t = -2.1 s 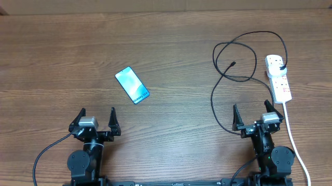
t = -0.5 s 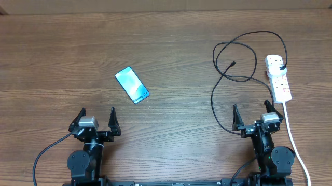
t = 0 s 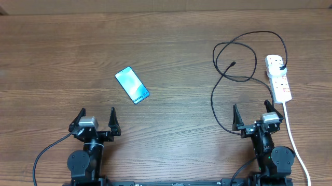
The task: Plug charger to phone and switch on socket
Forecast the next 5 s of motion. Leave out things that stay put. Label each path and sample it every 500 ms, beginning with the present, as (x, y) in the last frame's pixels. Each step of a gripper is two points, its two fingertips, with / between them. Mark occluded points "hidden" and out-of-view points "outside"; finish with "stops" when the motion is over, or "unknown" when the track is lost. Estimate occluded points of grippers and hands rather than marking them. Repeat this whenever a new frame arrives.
robot's left gripper: (86, 110)/(113, 109) (86, 110)/(113, 109) (86, 110)/(113, 109) (86, 110)/(113, 109) (86, 110)/(113, 109) (88, 105)/(116, 107) (86, 98)/(114, 101) (90, 73)/(116, 70) (111, 61)/(139, 58) (126, 73)/(152, 71) (126, 78)/(149, 66)

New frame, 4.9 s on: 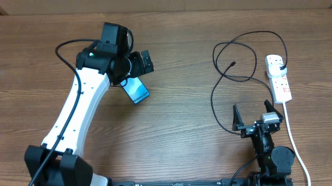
Galaxy smartphone with blue screen: (132, 85) (132, 85) (132, 85) (132, 85) (132, 85) (132, 86) (131, 87) (130, 88) (140, 83) (157, 83) (169, 76)
robot's left gripper: (127, 76)/(151, 66) (120, 85)/(140, 70) (122, 91)/(141, 77) (120, 88)/(139, 75) (121, 89)/(140, 76) (122, 95)/(140, 82) (124, 93)/(138, 83) (124, 94)/(138, 84) (132, 86)/(147, 77) (152, 88)/(165, 76) (166, 82)/(174, 67)

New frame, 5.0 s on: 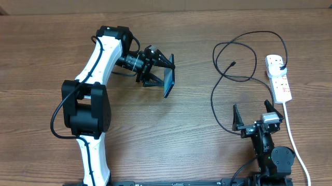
robot's right gripper: (236, 106)/(265, 101) (236, 106)/(265, 101) (236, 106)/(265, 101) (223, 112)/(245, 102) (226, 110)/(245, 100) (221, 88)/(241, 79) (158, 99)/(184, 90) (156, 90)/(179, 86) (159, 82)/(180, 82) (161, 76)/(177, 78) (162, 78)/(174, 79)

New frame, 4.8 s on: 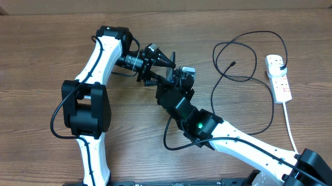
Galaxy smartphone with blue screen: (171, 74) (171, 74) (170, 73) (171, 68) (174, 71) (181, 72) (192, 68) (187, 65) (192, 62) (185, 66) (177, 69)
robot's left gripper: (168, 81)/(175, 66) (168, 81)/(175, 66) (168, 81)/(175, 65) (168, 75)/(176, 59) (142, 60)/(147, 40) (100, 54)/(102, 33) (42, 79)/(62, 63) (48, 131)/(82, 116) (104, 113)/(103, 97) (127, 91)/(126, 76) (156, 96)/(153, 75)
robot's right gripper: (161, 78)/(175, 79) (164, 78)/(172, 79) (167, 78)/(171, 79) (170, 77)/(173, 77) (174, 76)/(174, 76) (188, 71)/(188, 71) (210, 66)/(210, 66) (194, 64)/(194, 64) (207, 59)/(207, 59) (197, 66)/(197, 66) (196, 64)/(196, 64)

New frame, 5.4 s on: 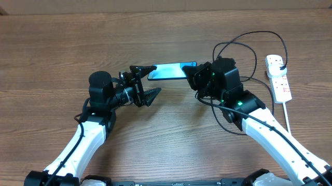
Galaxy smartphone with blue screen: (172, 71) (169, 73) (166, 75) (162, 78) (155, 76) (155, 71) (166, 71) (166, 72) stops
robot's left gripper: (160, 88)/(156, 68) (161, 83)/(159, 72) (161, 81)/(159, 73) (161, 78)/(161, 76) (155, 81)/(155, 81) (159, 62)/(158, 62) (167, 71)/(167, 71) stops
robot's right gripper: (184, 70)/(184, 70) (174, 76)/(174, 76) (172, 77)/(172, 77) (172, 76)/(173, 79) (177, 85)/(189, 106) (203, 83)/(219, 98) (224, 67)/(237, 77) (223, 62)/(233, 68) (226, 69)/(232, 72) (228, 68)/(229, 69) (226, 69)/(226, 69)

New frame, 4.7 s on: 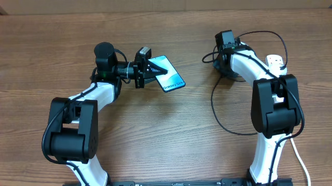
black charging cable: (246, 76) (247, 75) (245, 78) (241, 84) (239, 87) stops
robot's right gripper: (228, 68)/(228, 68) (227, 61)/(227, 61) (235, 84)/(235, 84) (200, 115)/(200, 115) (185, 109)/(185, 109) (184, 103)/(184, 102) stops

